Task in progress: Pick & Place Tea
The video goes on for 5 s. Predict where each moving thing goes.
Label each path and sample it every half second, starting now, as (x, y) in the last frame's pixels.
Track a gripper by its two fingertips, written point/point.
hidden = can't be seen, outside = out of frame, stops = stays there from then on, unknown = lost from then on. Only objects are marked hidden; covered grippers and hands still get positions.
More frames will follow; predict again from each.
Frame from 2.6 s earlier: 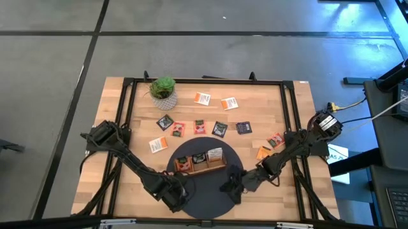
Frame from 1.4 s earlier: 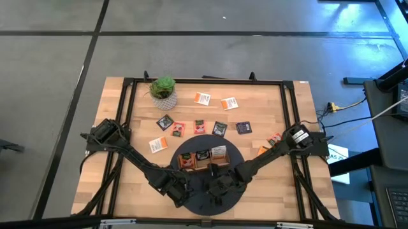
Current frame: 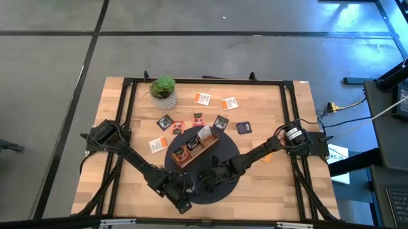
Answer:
round black mat: (202, 165) (204, 169) (207, 173) (211, 176) (212, 174) (211, 174) (212, 174) (213, 174) (213, 173) (210, 172) (209, 172)
wooden tea organizer box: (195, 148) (199, 150) (202, 152) (213, 154) stops
robot's left gripper: (186, 194)/(187, 197) (183, 186)/(185, 188) (178, 179)/(180, 182) (182, 173)/(184, 175) (182, 177)/(184, 179) (180, 187)/(182, 190) (180, 187)/(182, 190) (184, 188)/(185, 192) (185, 187)/(186, 191) (186, 189)/(187, 192) (181, 187)/(182, 190)
robot's right gripper: (198, 176)/(198, 175) (219, 160)/(219, 159) (225, 178)/(225, 177) (225, 185)/(225, 184) (218, 186)/(218, 185) (200, 179)/(201, 178) (196, 183)/(199, 178) (195, 187)/(198, 183) (195, 187)/(198, 184) (189, 190)/(191, 187) (192, 182)/(194, 177)

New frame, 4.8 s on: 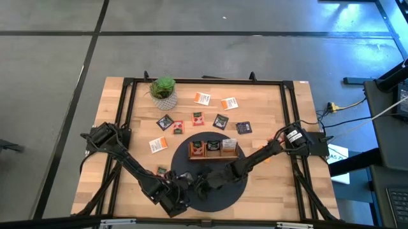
black tea packet: (186, 178) (186, 179) (185, 180) (184, 182) (183, 184) (183, 184) (188, 177) (192, 170) (194, 166) hidden (213, 151)
robot's left gripper: (185, 190)/(186, 194) (176, 181)/(178, 184) (179, 182)/(181, 185) (180, 184)/(182, 187) (179, 184)/(181, 187) (179, 184)/(181, 187) (180, 184)/(182, 186) (177, 181)/(179, 184) (181, 160)/(182, 164) (185, 150)/(186, 154) (185, 150)/(186, 153)
robot's right gripper: (188, 189)/(190, 186) (193, 177)/(196, 173) (194, 182)/(197, 178) (190, 185)/(193, 181) (189, 187)/(192, 183) (186, 187)/(190, 183) (187, 186)/(189, 184) (188, 184)/(188, 183) (213, 151)/(214, 151) (219, 150)/(219, 150) (218, 146)/(218, 146)

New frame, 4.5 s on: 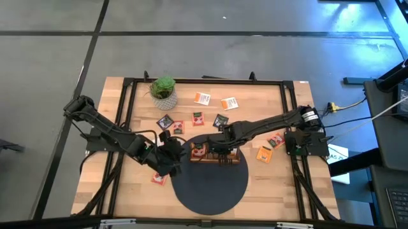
robot's right gripper: (219, 150)/(219, 150) (218, 146)/(218, 146) (217, 146)/(217, 145) (217, 146)/(217, 145) (216, 144)/(217, 139) (221, 144)/(222, 140) (221, 151)/(221, 147) stops

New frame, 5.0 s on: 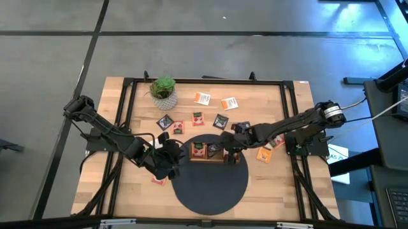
red tea packet: (160, 176) (160, 176) (160, 176) (161, 176) (162, 176) hidden hidden (163, 200) (165, 201) (171, 197) (173, 194)
robot's left gripper: (184, 152)/(186, 156) (184, 152)/(186, 156) (184, 152)/(185, 156) (184, 152)/(185, 156) (165, 163)/(167, 167) (160, 173)/(162, 176) (166, 189)/(168, 191) (165, 204)/(166, 207) (160, 203)/(161, 205) (166, 197)/(168, 200) (169, 195)/(171, 198)
robot's right gripper: (222, 147)/(222, 147) (222, 146)/(222, 146) (219, 147)/(219, 147) (218, 147)/(218, 146) (199, 152)/(200, 150) (185, 167)/(185, 165) (189, 184)/(190, 176) (179, 199)/(180, 192) (173, 195)/(174, 190) (176, 190)/(178, 185) (180, 188)/(182, 183)

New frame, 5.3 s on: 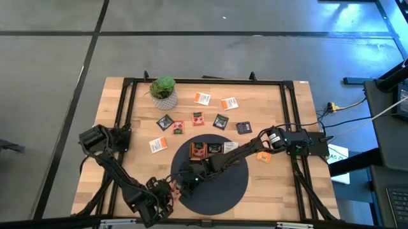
red tea packet: (173, 192) (174, 191) (176, 190) (193, 160) (198, 153) stops
white and orange tea packet: (158, 144) (158, 144) (158, 144) (158, 144) (158, 144) (158, 144) (158, 144) (158, 144) (158, 144) (159, 146) (160, 156)
robot's left gripper: (170, 194)/(172, 197) (171, 193)/(173, 196) (170, 195)/(172, 198) (175, 185)/(176, 189) (177, 183)/(178, 187) (176, 182)/(178, 185) (177, 179)/(178, 183) (156, 155)/(159, 157) (158, 150)/(161, 152) (159, 147)/(162, 147) (155, 174)/(157, 176)
robot's right gripper: (180, 190)/(183, 186) (181, 189)/(182, 188) (181, 188)/(181, 188) (198, 154)/(198, 154) (205, 146)/(205, 146) (204, 149)/(204, 149) (201, 151)/(202, 148) (200, 141)/(201, 138) (199, 148)/(200, 144) stops

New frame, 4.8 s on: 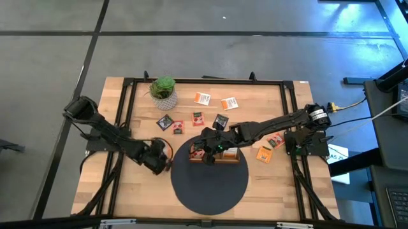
white and orange tea packet: (160, 147) (160, 170) (160, 193) (163, 193) (166, 192) (169, 192) hidden (167, 190) (166, 195) (166, 205) (170, 202)
robot's left gripper: (162, 158)/(164, 160) (151, 189)/(152, 192) (155, 193)/(155, 196) (169, 193)/(171, 196) (166, 190)/(169, 192) (162, 191)/(165, 194) (168, 192)/(166, 195) (167, 193)/(166, 196) (162, 195)/(162, 199) (162, 210)/(161, 214) (170, 204)/(169, 207)
robot's right gripper: (199, 148)/(200, 144) (197, 152)/(198, 149) (190, 159)/(191, 156) (189, 159)/(190, 156) (190, 160)/(190, 156) (190, 160)/(191, 156) (190, 161)/(191, 157) (190, 161)/(191, 158) (188, 164)/(189, 161) (185, 180)/(186, 177) (180, 195)/(181, 190)

